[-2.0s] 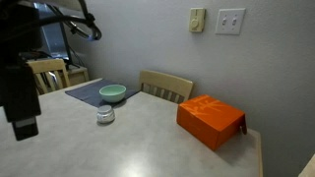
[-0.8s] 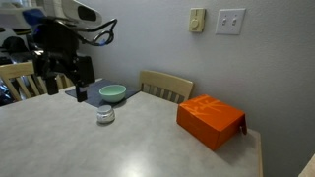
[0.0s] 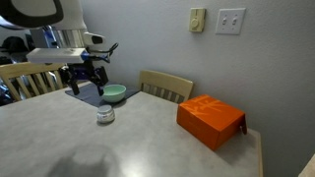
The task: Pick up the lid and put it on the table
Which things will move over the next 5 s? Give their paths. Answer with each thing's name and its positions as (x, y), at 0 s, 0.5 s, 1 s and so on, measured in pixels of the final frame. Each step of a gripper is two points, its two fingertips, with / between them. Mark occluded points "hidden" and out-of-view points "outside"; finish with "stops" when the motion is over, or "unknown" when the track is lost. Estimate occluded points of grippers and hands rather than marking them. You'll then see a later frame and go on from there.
gripper: (101, 94)/(79, 94) (106, 94)/(85, 95) (115, 99)/(97, 100) (116, 106)/(99, 106) (114, 107)/(98, 106) (115, 110)/(99, 108) (112, 113)/(95, 110) (111, 112)/(94, 110) (111, 114)/(96, 112) (113, 113)/(96, 112) (114, 112)/(97, 110)

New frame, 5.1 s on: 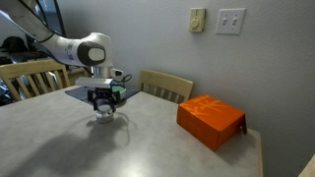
silver round lid: (104, 108) (104, 108) (105, 108) (103, 105) (113, 104) (124, 105) (118, 113) (121, 113) (128, 114) (132, 114) (134, 113)
gripper: (114, 111)/(97, 110) (112, 111)/(98, 110) (111, 111)/(99, 110) (110, 107)/(98, 107) (118, 98)/(105, 98) (134, 108)/(121, 105) (126, 118)/(115, 115) (129, 118)/(118, 116) (135, 120)/(124, 117) (137, 122)/(127, 119) (141, 119)/(130, 116)

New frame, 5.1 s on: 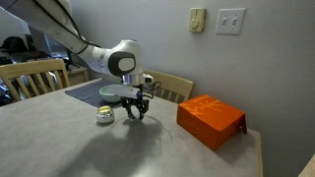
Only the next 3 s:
silver round lid: (135, 113) (136, 115) (137, 117) stops
gripper: (141, 119)/(130, 116) (143, 120)/(133, 118) (144, 121)/(134, 118) (145, 121)/(133, 118) (147, 121)/(132, 117) (143, 117)/(128, 113) (124, 107)/(108, 102)

